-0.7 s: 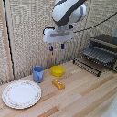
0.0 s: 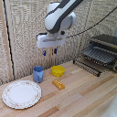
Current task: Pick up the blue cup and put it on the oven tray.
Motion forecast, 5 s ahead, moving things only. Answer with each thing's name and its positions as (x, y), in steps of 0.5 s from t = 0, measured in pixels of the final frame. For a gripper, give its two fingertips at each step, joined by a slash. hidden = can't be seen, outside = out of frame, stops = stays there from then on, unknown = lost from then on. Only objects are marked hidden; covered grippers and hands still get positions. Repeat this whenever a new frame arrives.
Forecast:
blue cup: (38, 74) (38, 74) (38, 74) (38, 74) (38, 74) (38, 70) (37, 62) (43, 55) (49, 47) (57, 42) (69, 42)
gripper: (54, 53)/(45, 55) (50, 59)/(40, 60) (50, 65)/(40, 66) (48, 71)/(38, 72) (46, 73)/(39, 75) (42, 71)/(41, 71) (42, 61)/(42, 61) (47, 49)/(47, 49) (53, 43)/(53, 43) (64, 42)/(64, 42) (76, 43)/(75, 43)

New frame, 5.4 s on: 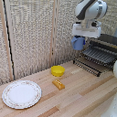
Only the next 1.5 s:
blue cup: (78, 43) (88, 43) (95, 43) (98, 48)
gripper: (85, 44)/(84, 44) (95, 44)/(94, 43) (102, 43)/(102, 43) (107, 48)/(106, 48)

